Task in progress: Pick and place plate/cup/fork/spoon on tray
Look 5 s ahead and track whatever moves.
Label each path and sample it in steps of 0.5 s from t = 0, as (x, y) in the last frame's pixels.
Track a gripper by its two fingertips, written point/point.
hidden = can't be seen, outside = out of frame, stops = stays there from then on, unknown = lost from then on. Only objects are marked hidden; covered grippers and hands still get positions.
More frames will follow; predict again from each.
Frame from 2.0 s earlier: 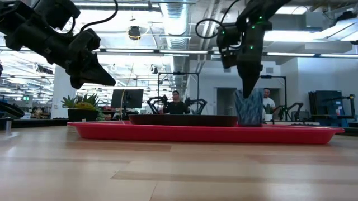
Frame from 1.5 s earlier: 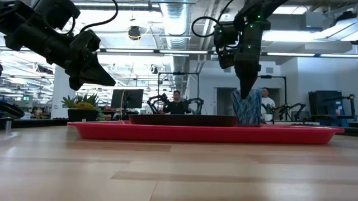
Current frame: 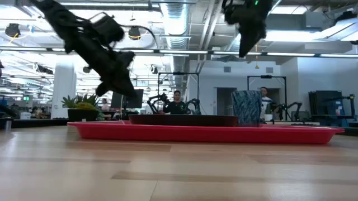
dark round plate: (183, 121) (185, 116) (189, 113) (194, 117) (195, 121) (195, 121) (195, 121) (199, 121) (203, 121) stops
robot's left gripper: (137, 98)/(137, 98) (153, 115)/(153, 115) (145, 121)/(145, 121) (143, 108)/(143, 108) (130, 77)/(130, 77) (109, 72)/(109, 72) (105, 74)/(105, 74) stops
robot's right gripper: (241, 59)/(241, 59) (254, 30)/(254, 30) (261, 29)/(262, 29) (260, 26)/(260, 26) (233, 59)/(231, 64) (214, 116)/(211, 116) (209, 126)/(208, 125) (212, 126)/(211, 126) (213, 125)/(212, 125) (213, 126)/(212, 126) (203, 103)/(202, 105)

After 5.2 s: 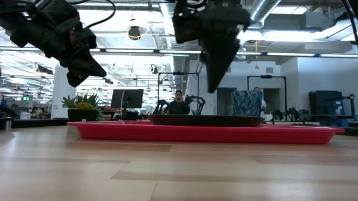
robot's left gripper: (105, 74)/(105, 74) (100, 78)/(100, 78) (108, 67)/(108, 67) (99, 61)/(99, 61) (56, 58)/(56, 58) outside outside outside outside outside (108, 83)/(108, 83)
robot's right gripper: (214, 93)/(212, 95) (231, 84)/(231, 84) (254, 81)/(254, 81) (258, 87)/(257, 88) (261, 85)/(261, 86) stops

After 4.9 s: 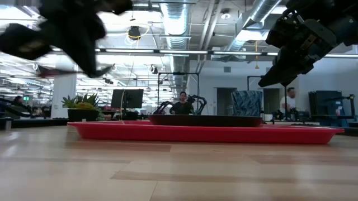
spoon with pink handle: (76, 72) (108, 96) (130, 114) (136, 121) (139, 124) stops
robot's left gripper: (94, 76)/(94, 76) (134, 95)/(134, 95) (135, 117)/(135, 117) (140, 122)/(140, 122) (141, 124)/(141, 124) (141, 130)/(141, 130) (141, 130)/(144, 129) (140, 130)/(144, 129) (142, 125)/(145, 124) (144, 105)/(147, 104) (144, 107)/(144, 107)
robot's right gripper: (261, 83)/(260, 84) (261, 83)/(260, 84) (259, 83)/(259, 84) (259, 83)/(259, 84) (258, 84)/(258, 84) (259, 85)/(259, 85) (261, 87)/(260, 87) (261, 87)/(261, 87) (261, 87)/(261, 88) (267, 94)/(266, 94) (287, 96)/(287, 96)

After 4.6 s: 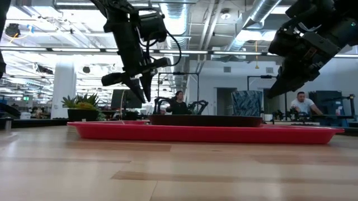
robot's left gripper: (145, 103)/(148, 102) (144, 104)/(144, 104) (136, 85)/(136, 85) (123, 92)/(123, 92) (124, 91)/(124, 91) (126, 88)/(126, 88) stops
robot's right gripper: (268, 95)/(268, 95) (293, 90)/(293, 91) (313, 88)/(313, 89) (255, 93)/(256, 93) (233, 98)/(233, 98) (270, 81)/(270, 81) outside outside outside outside outside

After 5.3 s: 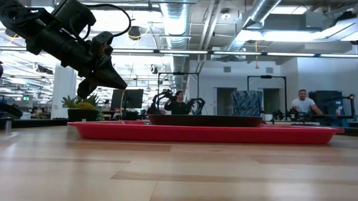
fork with pink handle: hidden hidden hidden hidden (354, 134) (354, 134) (353, 135) (342, 129) (316, 113) (215, 129) (97, 153)
robot's left gripper: (126, 87)/(126, 87) (126, 88)/(126, 88) (125, 88)/(125, 88) (125, 88)/(125, 88) (124, 88)/(124, 88) (124, 87)/(124, 87) (123, 87)/(123, 87) (123, 88)/(123, 88) (122, 85)/(122, 85) (109, 71)/(109, 71) (90, 73)/(90, 73)
robot's right gripper: outside outside outside outside (342, 131)/(345, 133) outside outside outside (326, 134)/(336, 138) (193, 99)/(202, 104) (115, 115)/(120, 117)

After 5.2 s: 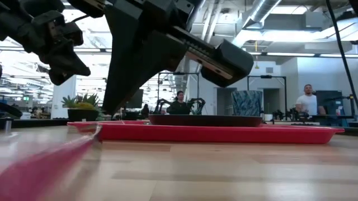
fork with pink handle: (49, 163) (48, 163) (46, 163) (46, 162) (46, 162) (46, 162) (46, 162) (46, 162) (46, 162) (48, 155) hidden
robot's left gripper: (89, 74)/(89, 74) (83, 72)/(83, 72) (82, 71)/(82, 71) (93, 79)/(93, 79) (102, 82)/(102, 82) (116, 73)/(116, 73) (125, 61)/(125, 61) (78, 61)/(87, 58) (56, 156)/(97, 144) (64, 159)/(69, 158) outside
robot's right gripper: (115, 114)/(118, 116) (102, 135)/(106, 137) (148, 83)/(149, 83) (198, 57)/(198, 57) (237, 70)/(237, 70) (250, 70)/(250, 70) (261, 63)/(261, 63) (265, 65)/(264, 65) (268, 66)/(268, 66) stops

